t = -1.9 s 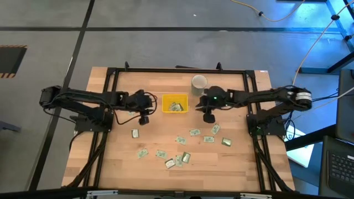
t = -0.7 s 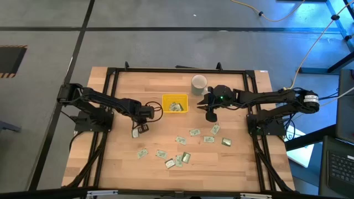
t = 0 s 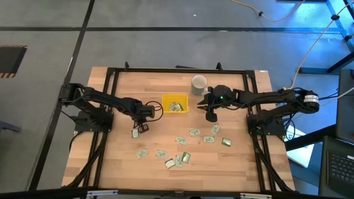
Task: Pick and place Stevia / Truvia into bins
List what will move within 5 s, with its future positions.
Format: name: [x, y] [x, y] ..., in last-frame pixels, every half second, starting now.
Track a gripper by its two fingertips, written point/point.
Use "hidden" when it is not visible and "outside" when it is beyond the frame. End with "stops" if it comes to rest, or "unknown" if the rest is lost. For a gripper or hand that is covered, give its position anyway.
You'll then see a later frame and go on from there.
robot's left gripper: [144, 120]/[144, 121] [168, 105]/[168, 105] [170, 103]/[170, 103] [169, 104]/[169, 104] [168, 101]/[169, 102] [146, 99]/[147, 101] [135, 104]/[136, 105] [132, 108]/[133, 109] stops

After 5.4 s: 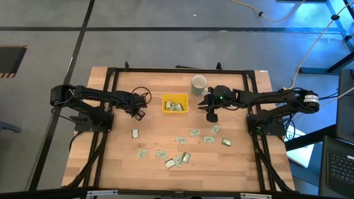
robot's left gripper: [132, 109]/[135, 111] [132, 110]/[134, 111] [131, 111]/[133, 113] [132, 112]/[132, 112] [136, 110]/[136, 110] [145, 109]/[145, 109] [169, 100]/[169, 100] [170, 106]/[170, 106] [168, 103]/[169, 105] [148, 104]/[149, 106] [136, 108]/[137, 108]

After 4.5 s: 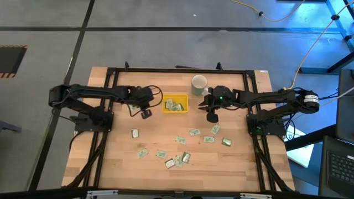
green and white sweetener packet: [135, 107] hidden hidden hidden hidden hidden hidden [171, 102] [170, 103] stops
robot's left gripper: [148, 104]/[149, 106] [136, 108]/[137, 108] [133, 107]/[134, 108] [132, 109]/[133, 110] [133, 110]/[133, 110] [138, 107]/[138, 107] [155, 100]/[155, 100] [171, 101]/[171, 101] [170, 105]/[170, 105] [170, 106]/[170, 106] [167, 104]/[167, 105]

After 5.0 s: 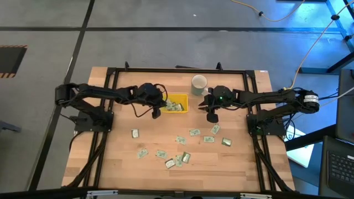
green and white sweetener packet: [195, 132] [195, 132] [195, 132] [193, 132] [191, 129] [188, 123] [183, 115] [179, 107] stops
robot's right gripper: [199, 109]/[199, 106] [199, 125]/[198, 122] [197, 131]/[196, 128] [197, 132]/[196, 129] [196, 131]/[196, 130] [186, 117]/[186, 117] [180, 106]/[180, 106] [180, 105]/[180, 105] [180, 105]/[180, 102] [179, 124]/[178, 121] [182, 141]/[180, 137]

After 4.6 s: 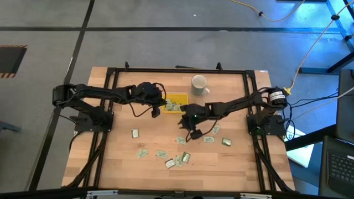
green and white sweetener packet: [181, 140] [181, 140] [181, 139] [180, 139] [180, 122] [179, 105] [179, 102] [180, 104] stops
robot's left gripper: [167, 102]/[167, 104] [167, 103]/[167, 104] [167, 103]/[167, 104] [167, 103]/[167, 104] [167, 103]/[167, 104] [167, 103]/[167, 104] [167, 103]/[167, 104] [167, 103]/[167, 104] [167, 111]/[167, 112] [160, 119]/[160, 123] [137, 127]/[138, 130]
robot's right gripper: [180, 129]/[178, 125] [182, 141]/[180, 138] [182, 142]/[181, 140] [181, 141]/[181, 140] [181, 116]/[181, 116] [180, 102]/[180, 102] [179, 103]/[179, 103] [180, 104]/[180, 101] [197, 104]/[198, 101] stops

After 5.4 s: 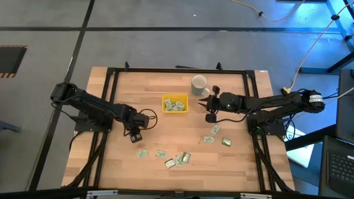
green and white sweetener packet: hidden hidden hidden hidden [170, 113] [174, 107] [176, 103] stops
robot's left gripper: [136, 130]/[137, 133] [135, 131]/[136, 133] [134, 132]/[134, 133] [140, 132]/[140, 133] [168, 115]/[168, 116] [175, 103]/[175, 103] [174, 102]/[174, 104] [170, 95]/[170, 98] [162, 86]/[163, 89] [163, 78]/[164, 81] [167, 106]/[167, 109]
robot's right gripper: [198, 103]/[199, 101] [198, 103]/[199, 101] [198, 103]/[199, 101] [198, 103]/[199, 101] [198, 103]/[199, 101] [199, 104]/[199, 101] [199, 104]/[199, 101] [201, 99]/[202, 97] [210, 78]/[211, 76] [209, 72]/[211, 69] [200, 97]/[200, 94]

